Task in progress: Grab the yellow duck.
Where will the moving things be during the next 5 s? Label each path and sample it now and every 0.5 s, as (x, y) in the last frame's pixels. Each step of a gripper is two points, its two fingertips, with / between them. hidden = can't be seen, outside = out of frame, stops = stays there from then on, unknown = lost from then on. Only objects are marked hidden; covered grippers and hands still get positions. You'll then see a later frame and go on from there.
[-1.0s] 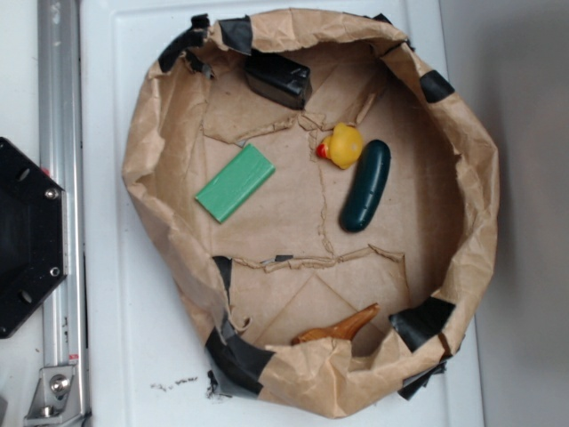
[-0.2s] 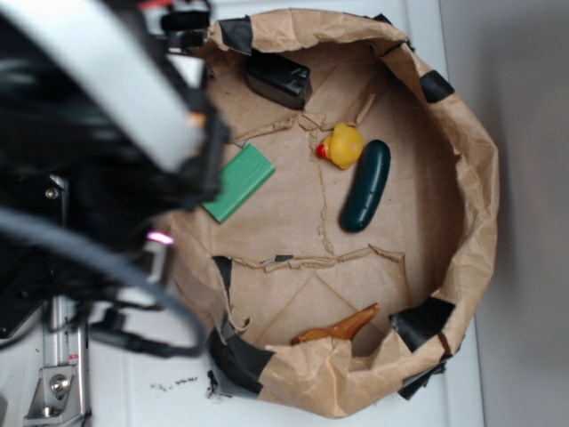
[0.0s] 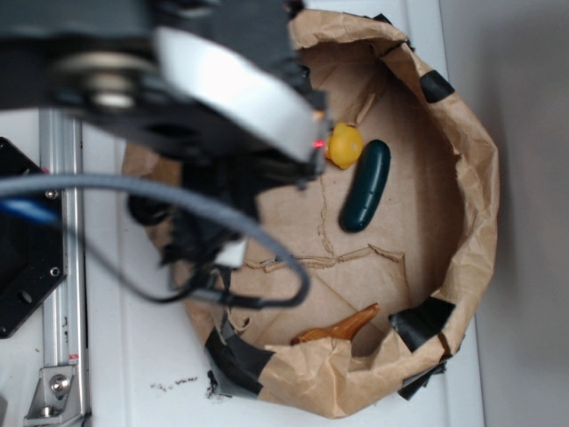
dark green toy cucumber: (366, 186) (366, 186) (366, 186) (366, 186) (366, 186) (366, 186) (367, 185) (371, 190) (376, 197) stops
green rectangular block: (235, 182) (235, 182) (235, 182) (235, 182) (235, 182) (235, 182) (235, 182) (240, 186) (250, 192) stops
black robot gripper: (244, 227)/(283, 102) (290, 194)/(330, 101) (336, 162)/(378, 100) (338, 162)/(378, 105) (338, 162)/(378, 105) (332, 161)/(367, 102) (330, 159)/(361, 103) (343, 165)/(374, 112) (356, 173)/(384, 120) (339, 180)/(374, 133) (338, 181)/(371, 136)

